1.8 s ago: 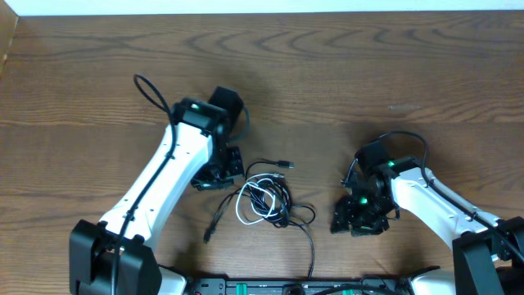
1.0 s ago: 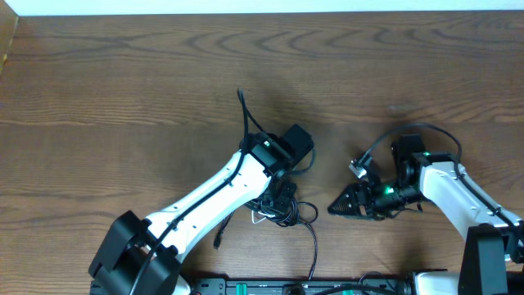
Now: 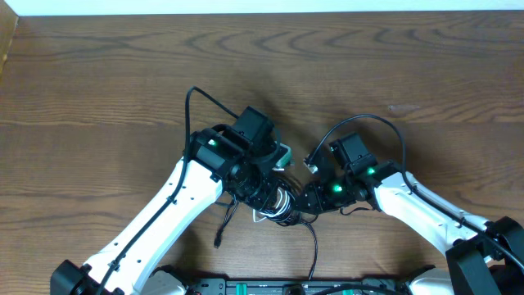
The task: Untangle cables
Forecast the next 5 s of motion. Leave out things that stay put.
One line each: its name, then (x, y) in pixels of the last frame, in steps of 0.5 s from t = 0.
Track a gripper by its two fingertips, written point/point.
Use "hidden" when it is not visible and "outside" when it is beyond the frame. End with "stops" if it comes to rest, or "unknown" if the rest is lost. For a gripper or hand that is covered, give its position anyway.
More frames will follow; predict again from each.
black cable bundle: (277, 204) (281, 202) (291, 197) (294, 194) (298, 192) (302, 189) (303, 186) stops
white cable: (272, 199) (278, 197) (287, 188) (291, 186) (296, 183) (300, 179) (304, 175) (304, 174) (303, 173) (295, 174) (293, 178)
left gripper: (270, 208)/(278, 201) (287, 220)/(296, 209) (301, 222)/(310, 211) (306, 219)/(316, 207) (311, 216)/(323, 202) (316, 211)/(328, 198) (316, 204)/(328, 191) (314, 200)/(326, 188) (313, 197)/(324, 184) (310, 196)/(321, 183) (307, 193)/(317, 179)
right gripper: (296, 207)/(296, 202) (308, 205)/(306, 198) (315, 201)/(314, 195) (320, 198)/(319, 192) (325, 196)/(324, 190) stops

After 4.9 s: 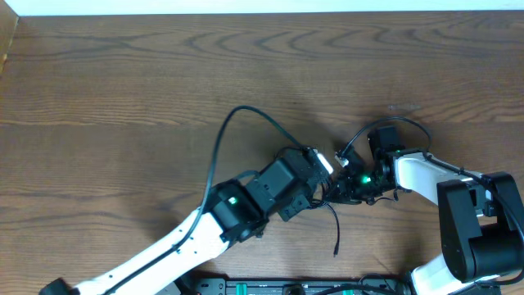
black cable bundle: (303, 184) (303, 185) (303, 187) (303, 187) (302, 187) (300, 188) (296, 189) (287, 193) (289, 195) (297, 194) (294, 196)
white cable: (294, 177) (291, 180) (289, 182) (290, 183) (292, 181) (290, 181) (287, 182) (282, 185) (283, 190) (284, 194) (282, 195)
left gripper: (311, 193)/(321, 179) (293, 192)/(302, 177) (274, 191)/(284, 174) (271, 192)/(281, 175) (264, 183)/(266, 165) (259, 179)/(259, 160) (255, 177)/(255, 158) (255, 177)/(255, 158) (256, 181)/(257, 162) (261, 196)/(264, 178) (267, 204)/(272, 187)
right gripper: (327, 196)/(326, 190) (325, 193)/(325, 187) (324, 190)/(324, 185) (322, 189)/(322, 184) (317, 189)/(317, 183) (312, 188)/(312, 179) (309, 191)/(309, 179) (308, 211)/(308, 199) (312, 208)/(312, 198) (325, 187)/(325, 177) (318, 193)/(318, 182)

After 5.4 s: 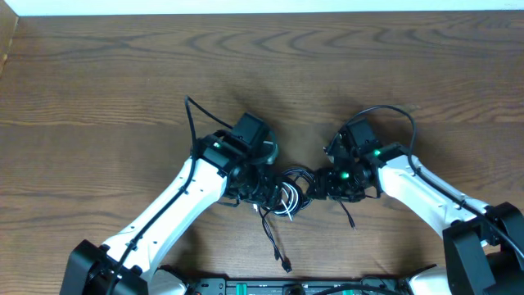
black cable bundle: (292, 197) (290, 197) (290, 197) (289, 197) (282, 197) (279, 195) (278, 191) (278, 185) (277, 184) (269, 194) (262, 197)
white cable: (282, 196) (281, 197) (281, 197) (281, 199) (276, 198) (267, 194) (253, 191) (236, 189) (230, 195) (261, 223) (258, 225)
left gripper: (273, 204)/(281, 188) (278, 204)/(285, 188) (279, 201)/(284, 190) (279, 198)/(283, 192) (279, 197)/(282, 192) (275, 186)/(279, 182) (219, 161)/(223, 158) (144, 131)/(149, 129) (74, 110)/(79, 110) (54, 130)/(60, 129) (152, 152)/(164, 152)
right gripper: (308, 193)/(309, 182) (304, 193)/(305, 181) (302, 192)/(302, 180) (303, 192)/(303, 182) (300, 193)/(300, 186) (301, 196)/(301, 189) (302, 197)/(302, 190) (302, 197)/(302, 190) (302, 197)/(302, 190) (300, 198)/(300, 191) (290, 203)/(287, 191)

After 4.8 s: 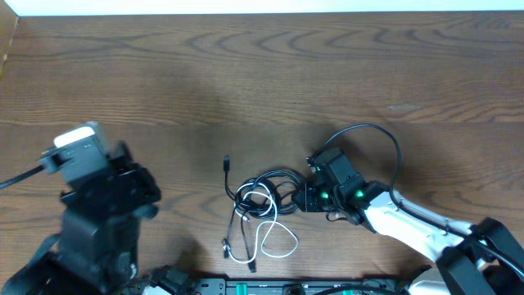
black cable bundle: (265, 197) (259, 197) stops
left gripper: (117, 146)/(125, 144) (193, 160)/(209, 162) (216, 166)/(235, 168) (219, 167)/(238, 170) (223, 169)/(242, 172) (224, 170)/(243, 173) (225, 170)/(244, 173) (226, 171)/(245, 173) (230, 172)/(248, 174) (237, 177)/(255, 178) (240, 186)/(257, 184)
right gripper: (294, 202)/(294, 192) (285, 205)/(279, 191) (282, 206)/(275, 191) (282, 206)/(275, 191) (282, 206)/(275, 191) (282, 206)/(275, 191) (282, 206)/(275, 191) (280, 204)/(273, 189) (284, 204)/(279, 191) (287, 206)/(285, 195) (280, 203)/(278, 194)

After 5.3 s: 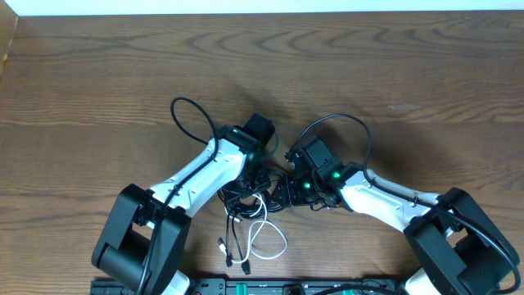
black cable bundle: (253, 197) (253, 197) (253, 197) (253, 195) (252, 190) (255, 187) (259, 186) (255, 188) (251, 191) stops
white cable: (254, 226) (254, 225) (249, 227) (246, 225) (240, 209) (230, 192) (216, 180) (255, 211) (249, 217) stops
left gripper: (242, 192)/(258, 188) (245, 193)/(255, 190) (247, 193)/(252, 192) (247, 188)/(252, 188) (235, 177)/(240, 177) (215, 146)/(219, 147) (177, 117)/(183, 118) (107, 102)/(115, 104) (148, 142)/(160, 152) (208, 172)/(224, 175) (222, 180)/(233, 170)
right gripper: (274, 201)/(273, 193) (274, 201)/(273, 193) (274, 201)/(273, 193) (274, 201)/(273, 193) (278, 200)/(278, 193) (280, 200)/(279, 193) (280, 200)/(279, 193) (282, 200)/(281, 193) (281, 202)/(280, 192) (281, 200)/(276, 188) (278, 193)/(274, 180)

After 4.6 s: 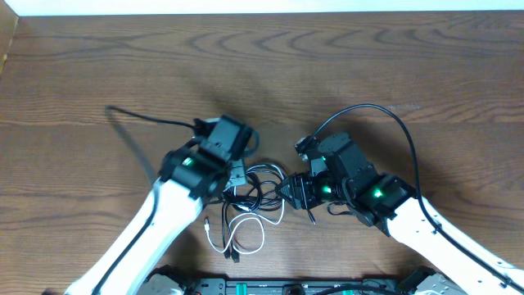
black cable bundle: (250, 192) (250, 192) (250, 193) (248, 193) (255, 189) (257, 187) stops
white cable: (248, 218) (248, 218) (249, 217) (253, 214) (258, 223) (255, 217) stops
left gripper: (221, 177)/(237, 179) (223, 181)/(232, 168) (223, 197)/(231, 181) (224, 201)/(229, 189) (226, 197)/(229, 190) (229, 194)/(231, 187) stops
right gripper: (281, 199)/(275, 188) (277, 191)/(274, 179) (271, 185)/(271, 178) (273, 175)/(274, 171) (300, 173)/(303, 167) (300, 183)/(310, 172) (275, 192)/(284, 179) (242, 200)/(248, 188) (240, 203)/(245, 190) (246, 202)/(248, 193) (244, 197)/(247, 191)

